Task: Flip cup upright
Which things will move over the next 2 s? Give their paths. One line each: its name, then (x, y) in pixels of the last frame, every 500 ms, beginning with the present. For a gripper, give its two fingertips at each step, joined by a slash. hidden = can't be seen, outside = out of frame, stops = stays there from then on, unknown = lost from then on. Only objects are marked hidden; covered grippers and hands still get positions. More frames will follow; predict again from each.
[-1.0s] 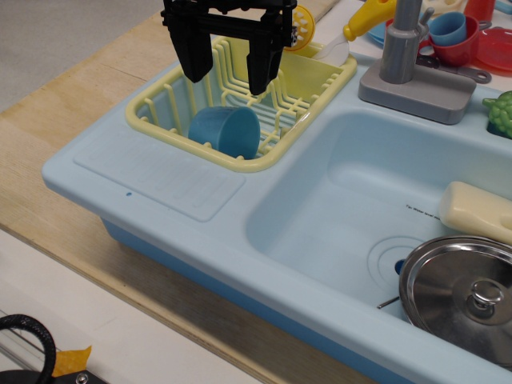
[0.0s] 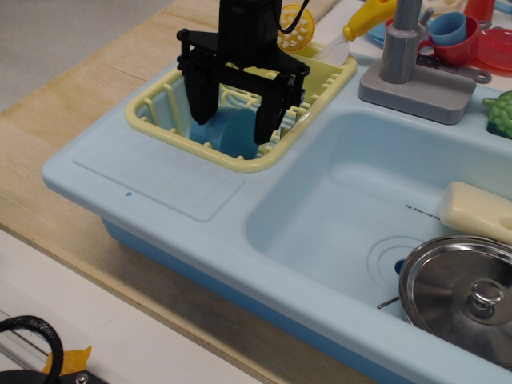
blue plastic cup: (226, 135) (232, 131) (246, 132) stops
black robot gripper: (201, 122)/(262, 142) (186, 130)/(233, 144) (206, 134)/(221, 137) (205, 138)/(223, 139) (198, 142)/(230, 142)

